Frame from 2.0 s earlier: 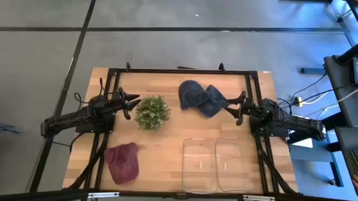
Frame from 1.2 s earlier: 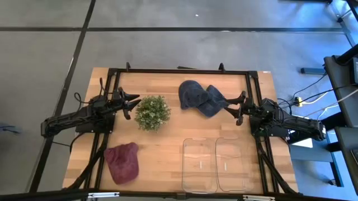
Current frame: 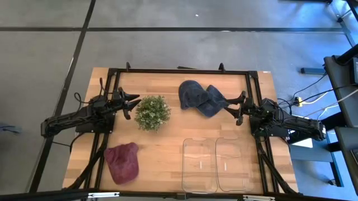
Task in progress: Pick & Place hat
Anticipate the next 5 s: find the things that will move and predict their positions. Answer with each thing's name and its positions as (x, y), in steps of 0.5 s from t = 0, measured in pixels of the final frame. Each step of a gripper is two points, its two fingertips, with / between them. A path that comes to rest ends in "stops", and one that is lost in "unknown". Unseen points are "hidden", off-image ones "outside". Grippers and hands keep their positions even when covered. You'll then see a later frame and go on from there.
robot's right gripper: (224, 107)/(225, 101) (224, 107)/(225, 101) (224, 107)/(225, 101) (224, 107)/(225, 101) (224, 107)/(225, 101) (224, 107)/(225, 101) (227, 102)/(227, 97) (228, 89)/(230, 85) (218, 89)/(224, 87) (219, 97)/(226, 93) (217, 99)/(222, 96)

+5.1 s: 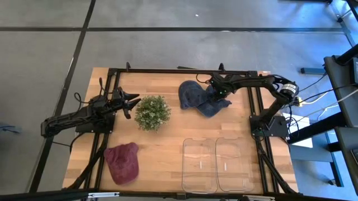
dark blue cap: (213, 102) (217, 100) (221, 95) (225, 96) (226, 128) (231, 148) (232, 148) stops
robot's right gripper: (218, 99)/(221, 97) (224, 93)/(224, 93) (227, 82)/(227, 82) (235, 88)/(235, 88) (235, 123)/(235, 123) (239, 146)/(239, 145) (238, 144)/(238, 143) (238, 141)/(238, 139) (238, 143)/(237, 136) (215, 116)/(217, 110) (205, 104)/(210, 102)

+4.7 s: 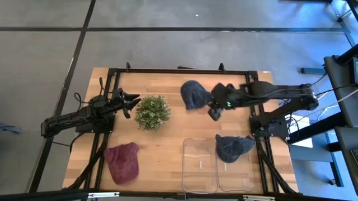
dark blue cap: (196, 95) (196, 95) (196, 95) (196, 95) (196, 95) (196, 94) (197, 94) (195, 95) (193, 101) (198, 100) (203, 115)
robot's left gripper: (140, 95)/(141, 99) (139, 95)/(141, 99) (139, 95)/(141, 99) (139, 95)/(141, 99) (139, 95)/(141, 99) (140, 95)/(141, 99) (140, 95)/(141, 99) (140, 95)/(141, 99) (139, 95)/(141, 98) (137, 90)/(139, 93) (136, 89)/(138, 92)
robot's right gripper: (208, 105)/(211, 101) (199, 102)/(203, 102) (198, 104)/(202, 106) (199, 106)/(202, 108) (199, 104)/(202, 107) (200, 103)/(203, 106) (201, 104)/(203, 106) (202, 105)/(202, 105) (199, 100)/(199, 100) (205, 92)/(205, 92) (210, 103)/(210, 103)

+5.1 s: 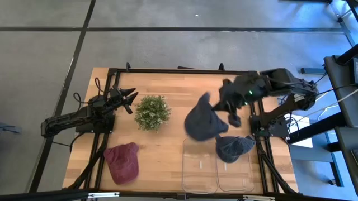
dark blue cap: (204, 119) (235, 150) (226, 170) (229, 166) (236, 157) stops
robot's left gripper: (136, 89)/(138, 92) (137, 90)/(139, 93) (137, 91)/(139, 94) (139, 93)/(140, 97) (139, 94)/(140, 97) (140, 95)/(142, 98) (141, 95)/(142, 99) (141, 94)/(142, 97) (142, 106)/(140, 110) (138, 140)/(139, 142) (117, 147)/(120, 149)
robot's right gripper: (212, 110)/(212, 110) (236, 146)/(236, 146) (241, 166)/(241, 166) (244, 162)/(244, 162) (245, 154)/(245, 154) (239, 150)/(239, 150) (239, 153)/(238, 152) (239, 157)/(235, 149) (227, 131)/(227, 121) (218, 125)/(218, 116) (213, 127)/(213, 118)

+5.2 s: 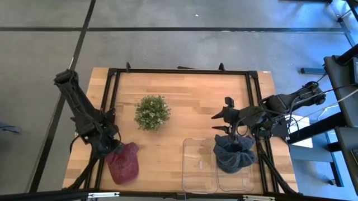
maroon cap: (123, 162) (123, 162) (123, 162) (124, 162) (124, 162) (136, 163) (159, 151) (177, 141) (189, 138) (191, 133) (191, 128)
robot's left gripper: (115, 146)/(118, 148) (116, 148)/(120, 150) (116, 147)/(120, 149) (117, 149)/(121, 151) (120, 149)/(120, 149) (130, 153)/(130, 153) (154, 140)/(154, 140) (175, 124)/(175, 124) (187, 125)/(187, 125) (188, 122)/(188, 122) (187, 121)/(188, 124)
robot's right gripper: (212, 128)/(212, 119) (212, 128)/(211, 119) (211, 128)/(211, 119) (211, 128)/(211, 119) (211, 127)/(211, 118) (209, 124)/(208, 114) (196, 133)/(195, 123) (191, 136)/(188, 127) (189, 130)/(189, 121) (193, 129)/(193, 124) (193, 127)/(193, 126)

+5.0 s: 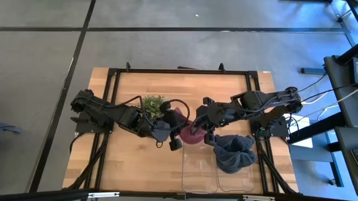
maroon cap: (191, 128) (196, 138) (198, 151) (196, 148) (195, 149) (194, 149) (195, 149) (195, 149) (194, 146) stops
robot's left gripper: (187, 121)/(188, 124) (171, 110)/(173, 116) (160, 106)/(163, 111) (161, 110)/(163, 114) (161, 110)/(163, 114) (161, 106)/(164, 111) (162, 103)/(164, 107) (162, 103)/(164, 107) (162, 103)/(164, 107) (162, 103)/(164, 108) (163, 107)/(165, 111)
robot's right gripper: (193, 127)/(193, 126) (200, 136)/(200, 136) (203, 149)/(203, 148) (197, 151)/(197, 151) (196, 146)/(196, 146) (196, 141)/(196, 141) (197, 140)/(197, 140) (198, 137)/(198, 136) (195, 137)/(195, 137) (195, 139)/(195, 136) (203, 141)/(203, 136)

